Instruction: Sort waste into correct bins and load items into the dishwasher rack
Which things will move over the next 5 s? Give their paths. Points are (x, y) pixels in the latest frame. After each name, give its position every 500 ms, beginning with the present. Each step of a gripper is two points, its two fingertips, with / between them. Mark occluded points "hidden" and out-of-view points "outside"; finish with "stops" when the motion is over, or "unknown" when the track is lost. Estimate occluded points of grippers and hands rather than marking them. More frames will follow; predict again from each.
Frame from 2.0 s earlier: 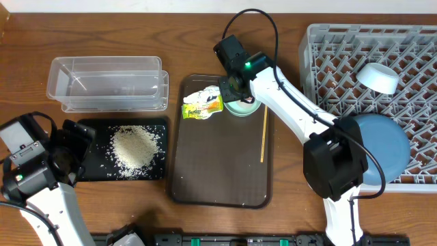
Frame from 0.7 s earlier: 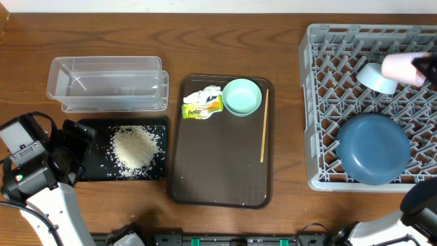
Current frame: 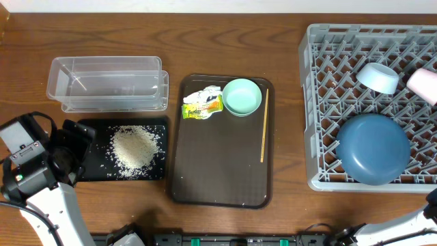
pink cup: (427, 87) (417, 87) (421, 92) (421, 108) (421, 113) (421, 113) (421, 113) (421, 113) (421, 113) hidden (421, 113)
mint green bowl: (242, 97) (242, 97) (242, 97) (242, 97) (242, 97) (242, 97) (242, 97) hidden hidden (339, 33) (381, 31)
robot's right gripper: outside (433, 87)/(433, 87) (435, 96)/(435, 96) outside outside (288, 58)/(305, 58) (226, 94)/(244, 86) (220, 114)/(232, 108) (226, 108)/(226, 108) (255, 51)/(255, 51) (403, 17)/(403, 17)

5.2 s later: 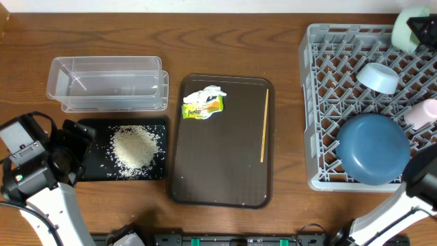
mint green bowl: (409, 29) (404, 38) (417, 48) (421, 57) (419, 64) (419, 65) (420, 68) (421, 70) stops
robot's right gripper: (411, 20)/(411, 20) (413, 31)/(413, 31) (427, 48)/(427, 48) outside outside (420, 40)/(422, 41) (431, 54)/(433, 55) outside outside (283, 57)/(316, 62) (254, 97)/(273, 97)

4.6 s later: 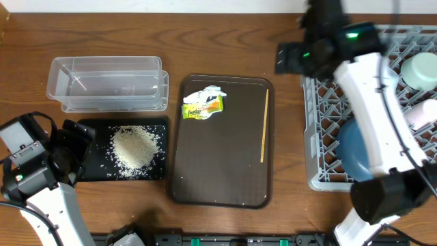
wooden chopstick: (264, 126) (264, 126) (264, 126) (262, 126) (268, 110) (285, 85) (348, 55) (322, 72) hidden hidden hidden
robot's right gripper: (275, 67)/(308, 70) (253, 103)/(269, 103) (254, 117)/(269, 117) (252, 123)/(265, 123) (253, 124)/(253, 124) (290, 78)/(290, 78) (347, 54)/(347, 54) (326, 63)/(336, 62) (302, 65)/(328, 66) (237, 73)/(268, 67) (298, 74)/(336, 77)

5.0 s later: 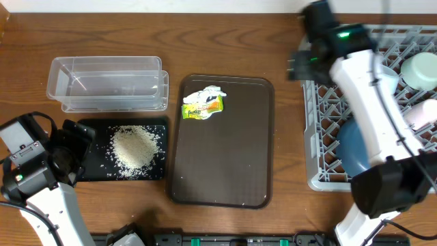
yellow-green snack wrapper: (203, 108) (203, 108) (203, 108) (203, 108) (203, 108) (203, 108) (203, 108) (204, 109) (206, 119) (166, 98) (126, 77)
robot's left gripper: (73, 164)/(87, 130) (73, 164)/(87, 130) (98, 157)/(104, 123) (167, 123)/(188, 104) (188, 101)/(217, 86) (200, 120)/(217, 96) (205, 121)/(216, 99) (208, 116)/(210, 113) (209, 122)/(209, 121) (186, 82)/(186, 81) (110, 75)/(117, 58)
robot's right gripper: (298, 74)/(336, 77) (365, 76)/(401, 91) (369, 76)/(405, 93) stops

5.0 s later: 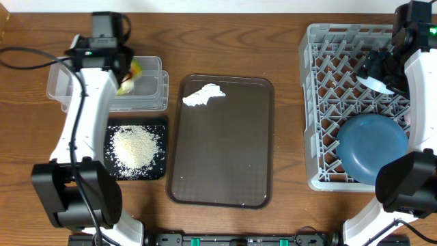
yellow-green snack wrapper: (126, 77) (124, 85) (123, 90) stops
crumpled white napkin: (204, 94) (204, 94) (204, 94) (204, 95) (201, 98) (179, 73) (127, 84) (115, 87) stops
robot's left gripper: (110, 75)/(117, 58) (142, 77)/(155, 63) (189, 91)/(203, 78) (200, 97)/(210, 84) (203, 95)/(204, 95) (173, 60)/(173, 59) (109, 82)/(121, 58) (112, 98)/(126, 70) (114, 177)/(138, 146) (109, 206)/(136, 172) (119, 166)/(153, 152)

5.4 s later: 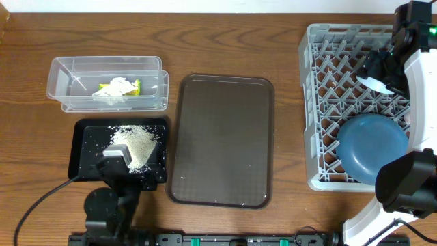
robot's right gripper: (368, 77)/(405, 94) (368, 77)/(405, 94) (368, 77)/(405, 94) (368, 77)/(405, 94) (368, 77)/(405, 94) (368, 77)/(405, 94) (373, 74)/(410, 92) (390, 53)/(431, 76) (332, 100)/(373, 105) (322, 132)/(359, 133) (327, 136)/(363, 140)

